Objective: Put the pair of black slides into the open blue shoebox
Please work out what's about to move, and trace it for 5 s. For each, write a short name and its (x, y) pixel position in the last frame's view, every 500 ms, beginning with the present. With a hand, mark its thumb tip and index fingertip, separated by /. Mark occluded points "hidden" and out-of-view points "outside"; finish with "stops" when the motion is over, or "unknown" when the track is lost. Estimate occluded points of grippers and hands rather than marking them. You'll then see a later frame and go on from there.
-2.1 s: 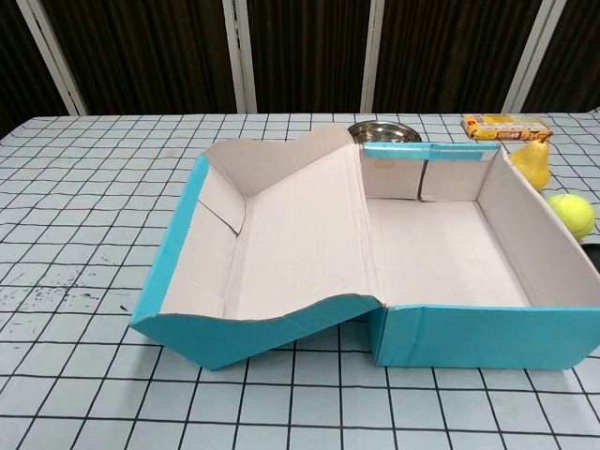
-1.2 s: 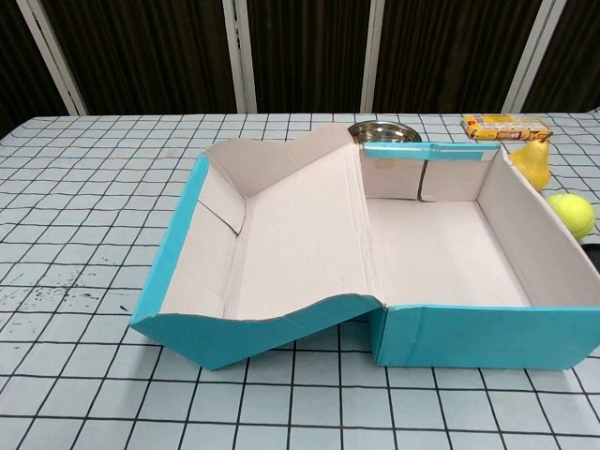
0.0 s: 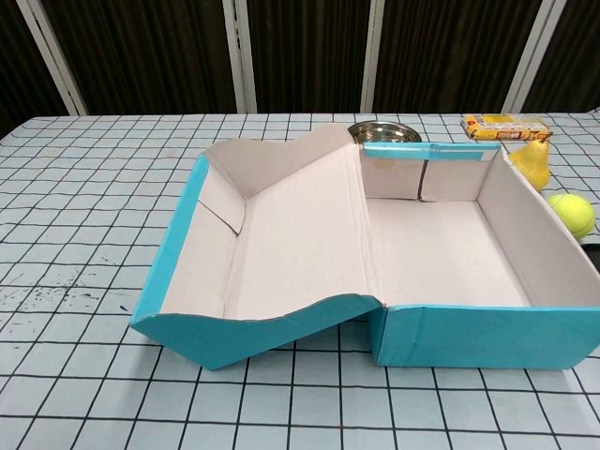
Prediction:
black slide sandal: (596, 272) (596, 272) (596, 265) hidden hidden (513, 124) (459, 155) (458, 192) (439, 202) (435, 209) (426, 219)
five-fingered robot hand: outside outside outside outside outside (539, 148)/(535, 97) (472, 160)/(476, 123) (468, 188)/(471, 157) (447, 193)/(447, 168) (442, 203)/(442, 178) (435, 215)/(433, 188)

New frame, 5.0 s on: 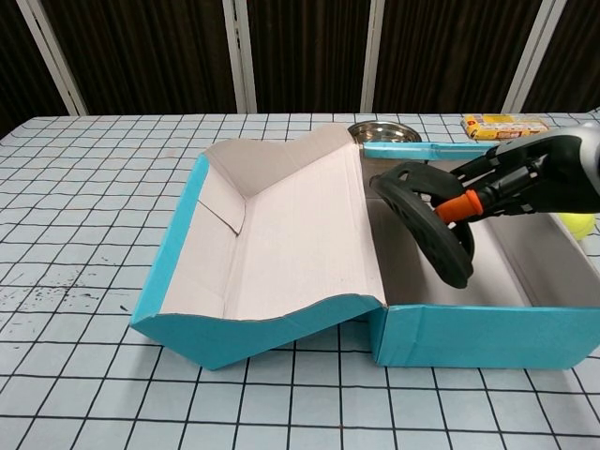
black slide sandal: (426, 219) (420, 233) (420, 238) (418, 242) (416, 247) (410, 251) stops
five-fingered robot hand: (435, 215)/(433, 188) (431, 234)/(430, 202) (435, 250)/(433, 214) (436, 274)/(434, 229) (435, 295)/(431, 241) (427, 297)/(425, 239) (429, 302)/(420, 217) (431, 301)/(413, 209) (452, 292)/(418, 204) (497, 255)/(449, 169) (598, 155)/(553, 69)

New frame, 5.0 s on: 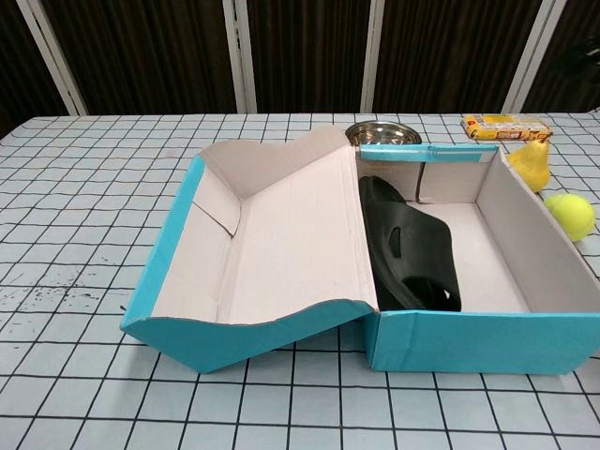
black slide sandal: hidden hidden hidden hidden hidden hidden hidden hidden hidden (585, 87) (548, 126)
five-fingered robot hand: (598, 155)/(553, 69) outside outside outside outside outside outside outside outside outside (542, 115)/(541, 101)

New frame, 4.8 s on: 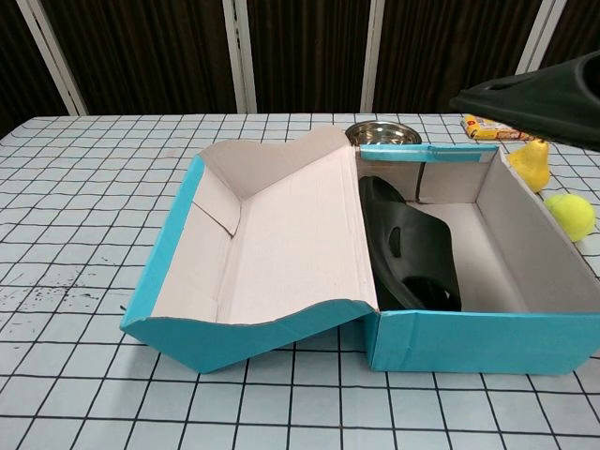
black slide sandal: (408, 251) (408, 251) (408, 251) (410, 250) (414, 249) (414, 250) (402, 255) stops
black slide sandal: (567, 105) (528, 153) (521, 180) (515, 203) (507, 226) (499, 238) (484, 243) stops
blue shoebox: (367, 258) (367, 258) (367, 258) (370, 257) (375, 257) (376, 257) (362, 262) (357, 266) stops
five-fingered robot hand: outside (539, 120)/(539, 106) (526, 146)/(531, 131) (519, 169)/(527, 158) (516, 197)/(525, 184) (514, 215)/(523, 198) (505, 221)/(515, 204) (503, 214)/(499, 160) (531, 204)/(510, 121) (523, 132)/(505, 125) (476, 134)/(467, 161)

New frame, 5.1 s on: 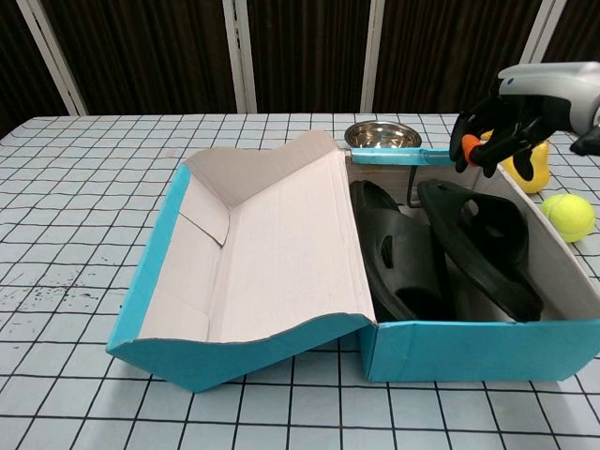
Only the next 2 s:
five-fingered robot hand: (466, 140)/(458, 169) (454, 202)/(444, 219) (464, 178)/(452, 202) (519, 147)/(492, 128) outside

